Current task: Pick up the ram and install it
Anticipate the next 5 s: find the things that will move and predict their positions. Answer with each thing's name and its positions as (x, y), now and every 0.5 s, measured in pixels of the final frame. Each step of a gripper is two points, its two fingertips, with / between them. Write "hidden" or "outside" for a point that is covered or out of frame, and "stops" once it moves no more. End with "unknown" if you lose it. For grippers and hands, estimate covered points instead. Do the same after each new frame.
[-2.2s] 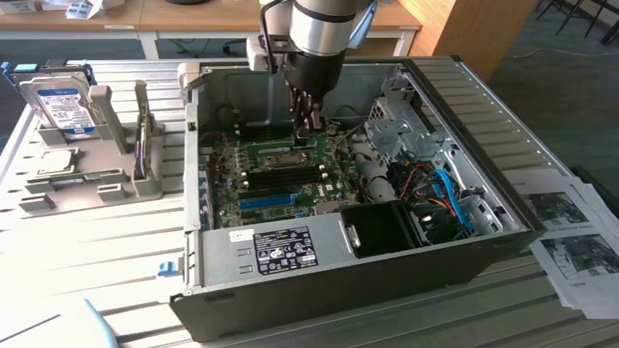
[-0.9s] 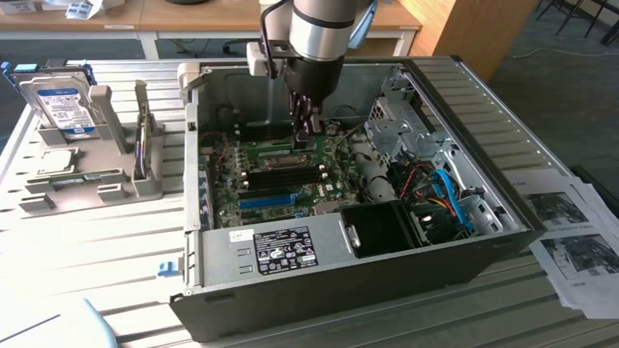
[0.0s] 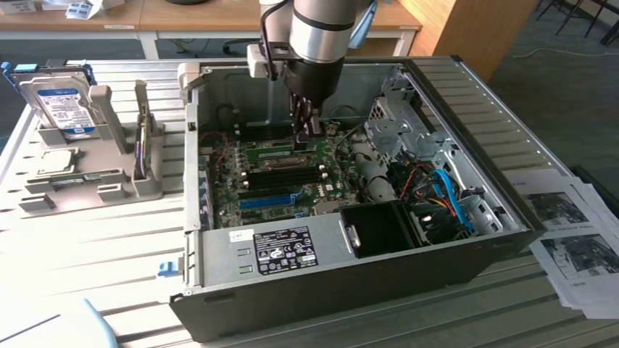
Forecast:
green RAM stick: (282, 151) (283, 152) (283, 152) (283, 152) (283, 154) (283, 155) (283, 156) (284, 159) stops

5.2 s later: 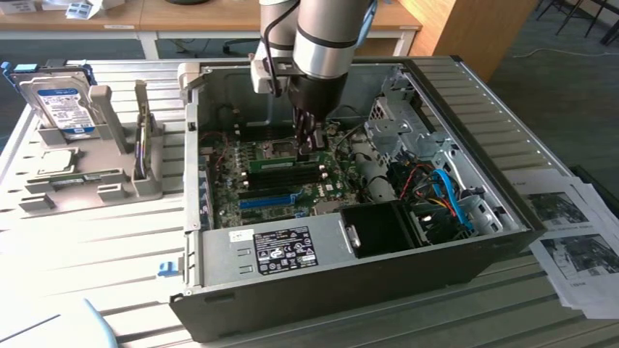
green RAM stick: (284, 163) (284, 164) (284, 165) (284, 166) (284, 166) (284, 166) (284, 165) (284, 161) (285, 156) (285, 150) (286, 145)
gripper: (325, 185)/(325, 185) (325, 186)/(325, 186) (324, 188)/(324, 188) (324, 188)/(324, 188) (324, 188)/(324, 188) (324, 188)/(324, 188) (324, 186)/(324, 187) (325, 182)/(325, 183) (326, 177)/(326, 177) (327, 171)/(327, 172) (328, 166)/(328, 167)

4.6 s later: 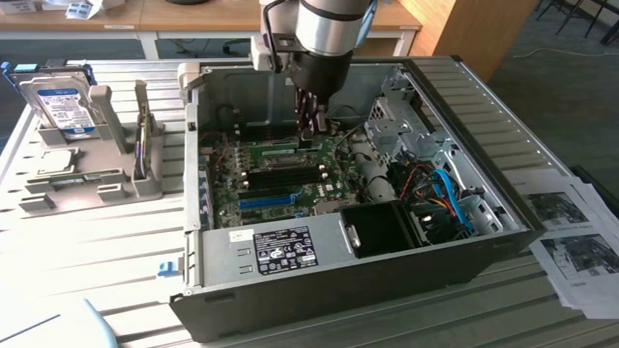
green RAM stick: (285, 149) (286, 144) (286, 139) (286, 135) (286, 133) (286, 132) (286, 135) (286, 137) (286, 139) stops
gripper: (327, 170)/(327, 171) (328, 165)/(328, 166) (329, 161)/(329, 162) (329, 157)/(329, 157) (330, 155)/(330, 155) (330, 155)/(330, 155) (329, 156)/(329, 157) (329, 159)/(329, 159) (329, 161)/(329, 161) stops

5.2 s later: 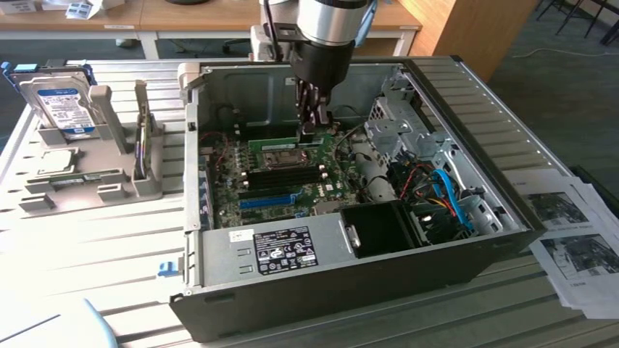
green RAM stick: (286, 144) (286, 146) (286, 148) (286, 150) (286, 151) (286, 154) (285, 156) (285, 158) (285, 160) stops
gripper: (328, 166)/(328, 167) (328, 168)/(328, 169) (327, 170)/(327, 171) (327, 172)/(327, 172) (327, 174)/(327, 174) (327, 176)/(327, 176) (326, 178)/(326, 178) (326, 180)/(326, 180) (326, 182)/(326, 182) stops

